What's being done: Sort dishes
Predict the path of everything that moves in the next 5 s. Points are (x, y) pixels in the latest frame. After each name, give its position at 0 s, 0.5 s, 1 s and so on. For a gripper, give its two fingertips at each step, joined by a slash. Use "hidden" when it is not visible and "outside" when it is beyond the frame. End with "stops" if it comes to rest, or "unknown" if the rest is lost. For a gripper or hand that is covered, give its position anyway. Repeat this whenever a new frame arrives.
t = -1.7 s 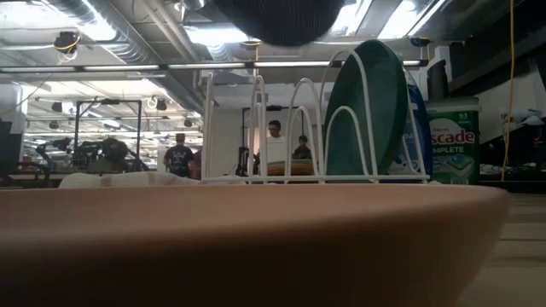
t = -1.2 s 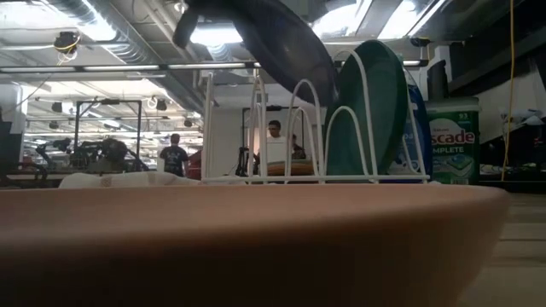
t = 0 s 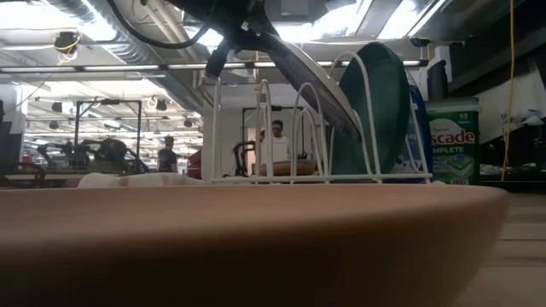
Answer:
blue patterned plate: (312, 90) (325, 113) (335, 132) stops
pink plate: hidden hidden hidden hidden hidden hidden hidden hidden (119, 172) (154, 106) (189, 40)
green plate: (370, 118) (375, 117) (380, 117) stops
robot's left gripper: (285, 57)/(284, 58) (287, 53)/(282, 61) (284, 53)/(280, 61) (269, 26)/(267, 33) (187, 74)/(184, 75) (115, 150)/(111, 153) (109, 178)/(101, 187) (107, 192)/(102, 197) (120, 174)/(120, 174) (138, 74)/(138, 74) outside

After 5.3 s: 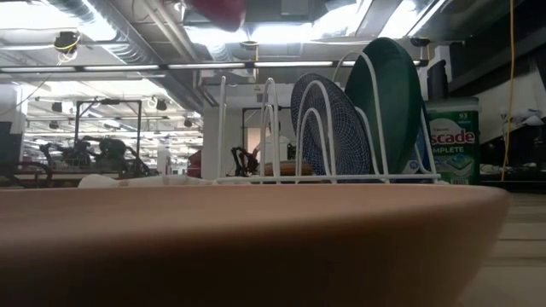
pink plate: (211, 0) (279, 10) (271, 72) (272, 99) (274, 106) (283, 119) (296, 132) stops
robot's left gripper: outside outside (259, 9)/(259, 9) (259, 44)/(261, 39) (261, 51)/(266, 36) (260, 60)/(265, 46) (258, 68)/(268, 52) (252, 18)/outside (102, 15)/outside (24, 95)/outside (16, 160)/outside

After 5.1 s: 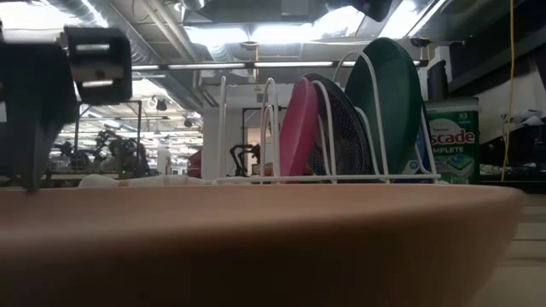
peach plate: (239, 248) (205, 174) (198, 162) (212, 107) (227, 18) (235, 31) (243, 101) (246, 127) (247, 121) (246, 136) (246, 136)
robot's left gripper: (31, 180)/outside (76, 197)/outside (19, 242)/(8, 246) (69, 62)/(67, 62) outside outside (258, 59)/(259, 57) (258, 72)/(266, 58) (252, 62)/(262, 50) (241, 77)/(251, 71) (190, 18)/(194, 8)
robot's right gripper: outside outside/(328, 4) outside/(328, 4) outside outside outside outside outside outside outside outside

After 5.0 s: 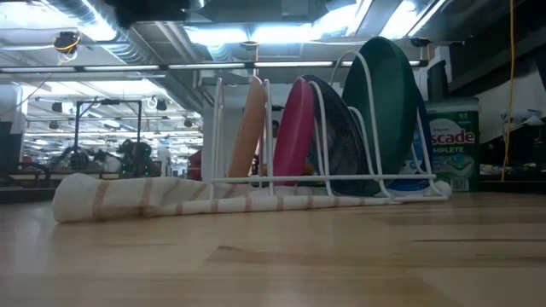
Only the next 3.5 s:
robot's left gripper: (190, 18)/(194, 8) (153, 69)/(155, 64) (139, 66)/(142, 61) (136, 87)/(138, 83) (132, 105)/(135, 101) (130, 113)/(132, 111) stops
robot's right gripper: outside (406, 10)/(402, 25) (435, 23)/(430, 40) (449, 37)/(441, 54) (445, 77)/(438, 90) stops

